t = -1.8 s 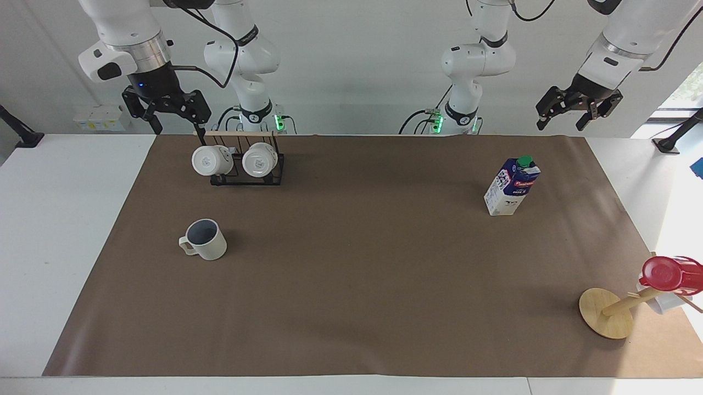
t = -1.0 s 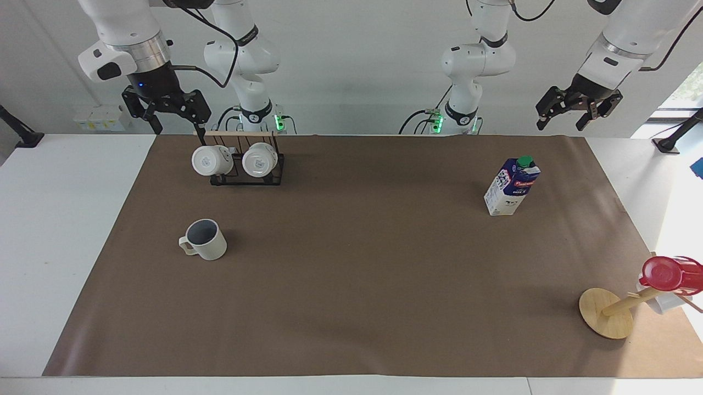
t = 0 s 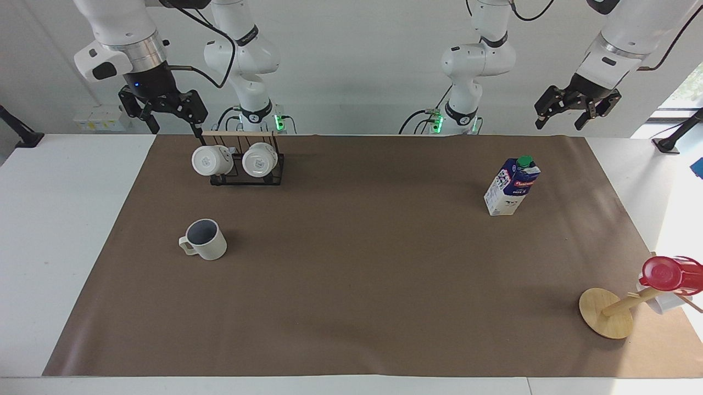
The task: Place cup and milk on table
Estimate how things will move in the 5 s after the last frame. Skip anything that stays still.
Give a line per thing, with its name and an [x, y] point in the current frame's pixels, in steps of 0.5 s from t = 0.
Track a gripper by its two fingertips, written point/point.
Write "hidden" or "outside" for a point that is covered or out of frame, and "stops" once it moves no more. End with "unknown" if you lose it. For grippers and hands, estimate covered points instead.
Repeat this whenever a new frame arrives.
white mug with dark interior: [204, 239] [204, 239] [204, 239] [204, 239] [204, 239] [204, 239] [204, 239] [204, 239] [205, 239] [215, 239] [264, 228]
robot's left gripper: [541, 126]/[577, 127] [539, 126]/[576, 126] [535, 127]/[571, 128] [529, 131]/[564, 131] [523, 144]/[556, 144] [521, 147]/[554, 147] [520, 150]/[553, 150] [516, 157]/[548, 157] [513, 164]/[544, 163] [509, 168]/[540, 168] [511, 168]/[542, 169]
robot's right gripper: [157, 131]/[197, 135] [155, 131]/[195, 135] [156, 131]/[196, 135] [153, 136]/[193, 140] [161, 186]/[199, 189] [186, 215]/[219, 217] [194, 230]/[226, 232] [201, 239]/[230, 240] [217, 242]/[221, 243] [230, 239]/[232, 239] [282, 228]/[283, 228]

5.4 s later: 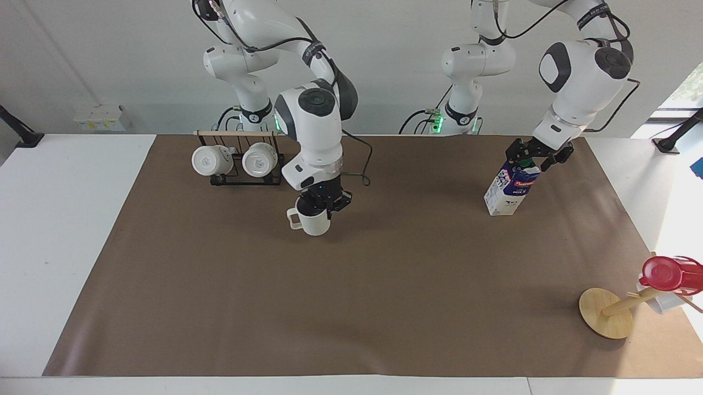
white mug with dark interior: [311, 216] [355, 206] [371, 206] [375, 207] stops
blue and white milk carton: [511, 187] [511, 187] [511, 187] [511, 187] [512, 186] [515, 183] [505, 179] [466, 179] [437, 186] [428, 195] [428, 197]
robot's left gripper: [511, 168]/[542, 170] [509, 170]/[539, 171] [511, 171]/[534, 173] [513, 172]/[531, 173] [513, 172]/[530, 173] [520, 166]/[536, 167] [510, 160]/[527, 160] [465, 158]/[482, 158] [432, 171]/[447, 171] [428, 180]/[442, 180] [427, 183]/[441, 183]
robot's right gripper: [326, 218]/[327, 218] [371, 209]/[372, 210] [387, 210]/[389, 210] [390, 210]/[392, 211] [386, 210]/[396, 213] [377, 208]/[407, 215] [341, 195]/[373, 204] [267, 174]/[302, 182] [207, 146]/[246, 152] [189, 142]/[227, 148] [177, 143]/[216, 149]

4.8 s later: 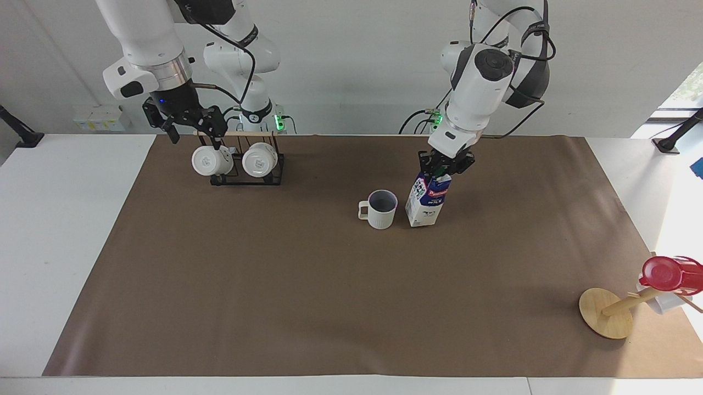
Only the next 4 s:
robot's left gripper: [428, 181]/[442, 181] [425, 184]/[439, 184] [425, 184]/[439, 184] [425, 187]/[440, 187] [418, 184]/[450, 184] [451, 166]/[486, 166] [495, 155]/[530, 156] [512, 147]/[547, 147] [519, 144]/[555, 143]

